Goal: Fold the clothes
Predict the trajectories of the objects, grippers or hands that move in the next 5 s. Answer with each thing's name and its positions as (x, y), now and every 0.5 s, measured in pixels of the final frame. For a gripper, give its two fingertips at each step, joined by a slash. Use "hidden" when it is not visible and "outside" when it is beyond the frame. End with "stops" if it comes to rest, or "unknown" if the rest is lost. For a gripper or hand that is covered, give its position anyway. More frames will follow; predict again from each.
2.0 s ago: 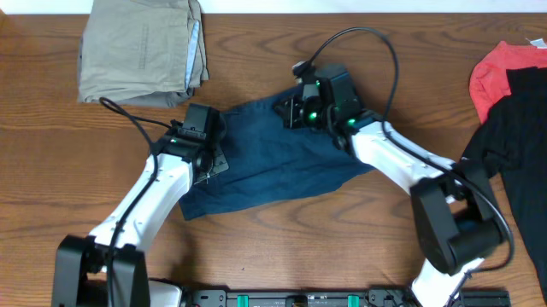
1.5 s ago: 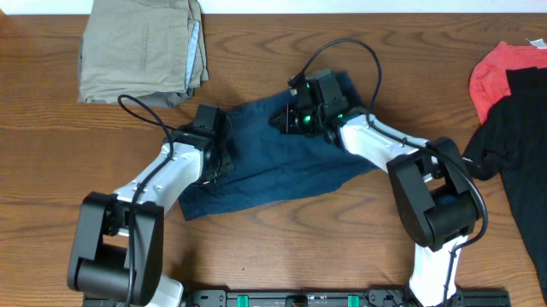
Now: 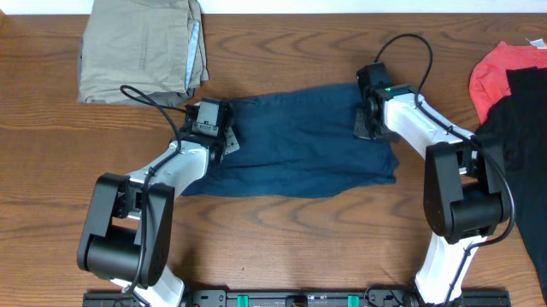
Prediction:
robot's right gripper: (377, 136)/(377, 136) (382, 152)/(382, 152) (333, 93)/(336, 94) (279, 122)/(282, 122) (330, 113)/(334, 114) (373, 113)/(377, 114) (361, 70)/(364, 71) (298, 124)/(298, 124) (325, 119)/(325, 119) (372, 99)/(372, 99) (394, 91)/(394, 91)

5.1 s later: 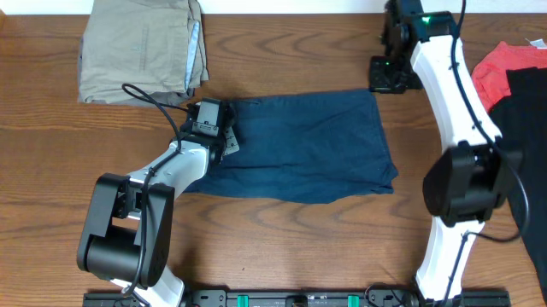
robot's left gripper: (219, 141)/(219, 141) (219, 141)/(219, 141) (219, 142)/(219, 141) (219, 142)/(220, 142) (219, 142)/(220, 142) (220, 143)/(221, 143) (215, 136)/(216, 136) (167, 161)/(204, 144) (159, 164)/(187, 146) (175, 171)/(194, 153) (199, 172)/(220, 156)
robot's right gripper: (379, 90)/(379, 90) (311, 150)/(311, 150) (313, 191)/(313, 191) (346, 198)/(346, 198) (385, 194)/(385, 194) (412, 178)/(412, 178) (416, 134)/(459, 152) (417, 110)/(459, 130) stops

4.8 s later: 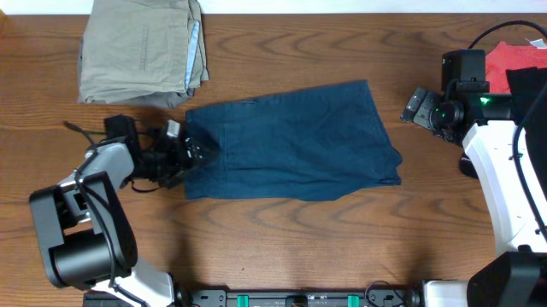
navy blue shorts: (291, 145) (291, 145) (298, 142) (283, 150) (249, 150) (218, 155) (207, 160) (222, 160) (229, 157) (233, 157) (236, 158)
robot's left gripper: (197, 172)/(217, 156) (200, 171)/(219, 157) (209, 167)/(210, 166) (192, 179)/(193, 178) (166, 162)/(167, 162) (133, 162)/(135, 161) (164, 143)/(165, 142) (200, 132)/(201, 132) (221, 128)/(222, 128) (234, 129)/(235, 129) (249, 136)/(252, 136)

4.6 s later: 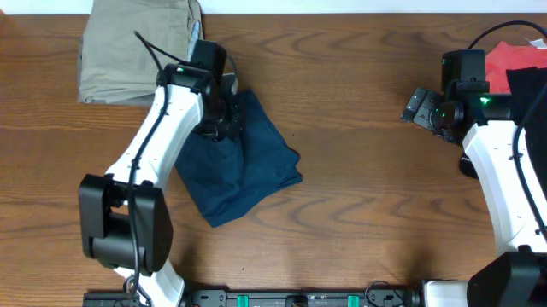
navy blue shorts: (234, 157) (236, 158) (238, 159) (238, 159) (237, 159) (237, 159) (237, 159) (242, 160) (245, 161) stops
robot's left gripper: (237, 132)/(238, 132) (243, 135)/(260, 133) (248, 136)/(265, 133) (263, 137)/(264, 137) (280, 157)/(281, 157) (282, 150)/(283, 150) (281, 157)/(282, 157) (293, 175)/(294, 175) (292, 151)/(293, 151) (277, 106)/(278, 106) (278, 114)/(280, 114)

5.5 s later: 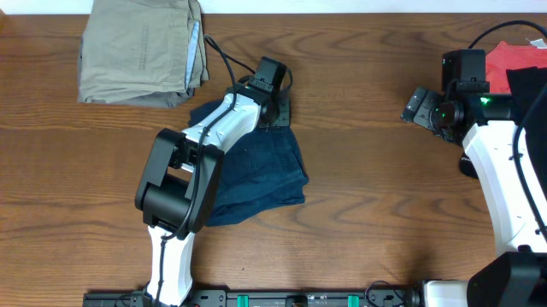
robot's left gripper: (276, 117)/(278, 117) (257, 105)/(292, 101) (178, 128)/(218, 113) (187, 159)/(219, 145) (209, 137)/(210, 136) (204, 138)/(205, 138) (204, 136)/(204, 136) (199, 155)/(199, 155) (206, 169)/(206, 168) (201, 170)/(201, 170) (209, 196)/(210, 195)

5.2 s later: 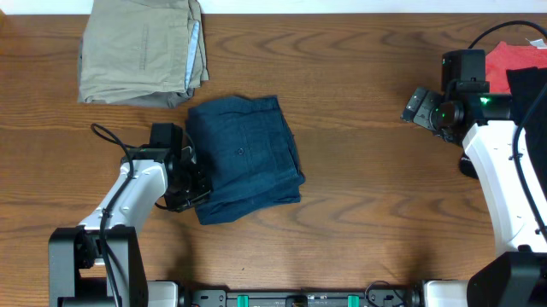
navy blue shorts: (244, 159) (244, 159) (244, 159) (244, 159) (244, 159) (244, 159) (244, 159) (250, 158) (255, 158) (242, 126) (224, 85)
robot's left gripper: (207, 199)/(208, 198) (202, 177)/(203, 177) (187, 119)/(188, 118) (197, 129)/(197, 129) (176, 130)/(192, 123) (164, 167)/(198, 150) (182, 178)/(210, 161) (208, 174)/(217, 166) (216, 174)/(216, 173) (219, 125)/(219, 125) (198, 81)/(199, 81)

